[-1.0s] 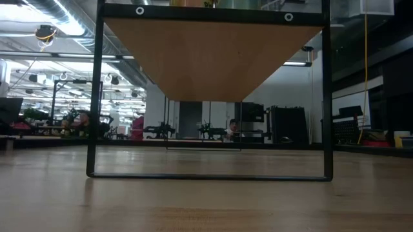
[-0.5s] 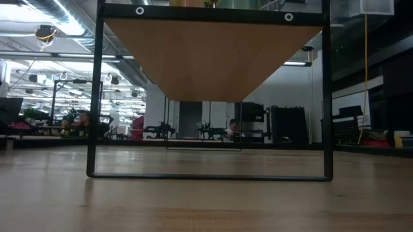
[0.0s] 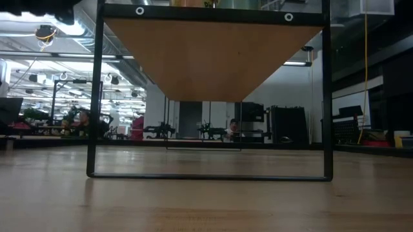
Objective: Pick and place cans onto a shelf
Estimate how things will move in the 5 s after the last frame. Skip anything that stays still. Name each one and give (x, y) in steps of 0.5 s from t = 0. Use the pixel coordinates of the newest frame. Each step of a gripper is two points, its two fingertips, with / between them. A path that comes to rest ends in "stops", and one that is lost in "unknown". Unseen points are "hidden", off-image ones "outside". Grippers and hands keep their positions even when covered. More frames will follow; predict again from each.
robot's left gripper: outside (88, 8)/(87, 8) (95, 30)/(94, 30) (106, 49)/(106, 49) (105, 53)/(105, 53) stops
robot's right gripper: outside outside outside outside outside outside outside/(363, 2) outside/(355, 4) (347, 15)/(342, 20) (340, 32)/(336, 36) (335, 43)/(331, 46)

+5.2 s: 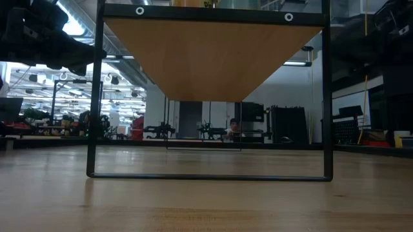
robot's right gripper: (330, 50)/(327, 52) (325, 56)/(324, 57) (334, 49)/(330, 51) (325, 56)/(323, 58) (326, 61)/(323, 62) stops

